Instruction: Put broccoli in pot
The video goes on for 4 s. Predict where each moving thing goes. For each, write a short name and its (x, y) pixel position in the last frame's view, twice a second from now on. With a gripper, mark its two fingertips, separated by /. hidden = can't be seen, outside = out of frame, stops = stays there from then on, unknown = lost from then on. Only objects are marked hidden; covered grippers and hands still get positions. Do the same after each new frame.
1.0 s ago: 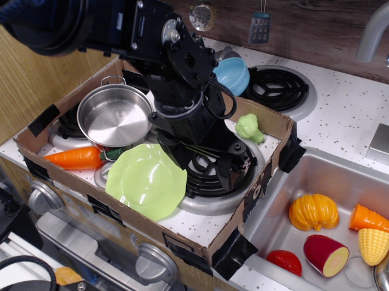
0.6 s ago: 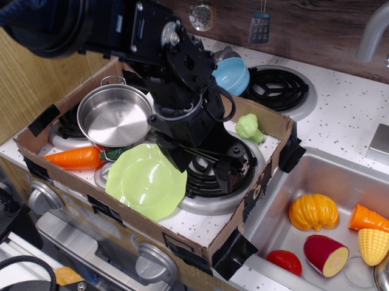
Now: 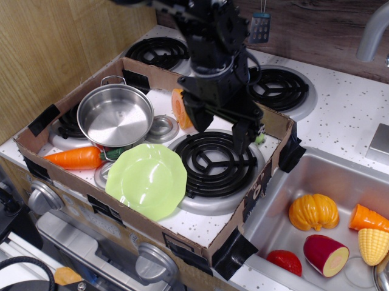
green toy broccoli: (249, 128) (249, 128) (250, 129) (248, 130) (247, 125) (229, 97) (181, 78) (156, 93) (123, 106)
black robot gripper: (201, 131)/(239, 153) (219, 125)/(256, 146) (232, 127)/(266, 145) (234, 131)/(263, 145) (234, 126)/(262, 141) (215, 98)/(243, 114) (167, 78)/(193, 95) (144, 95)/(170, 111) (112, 107)/(139, 124)

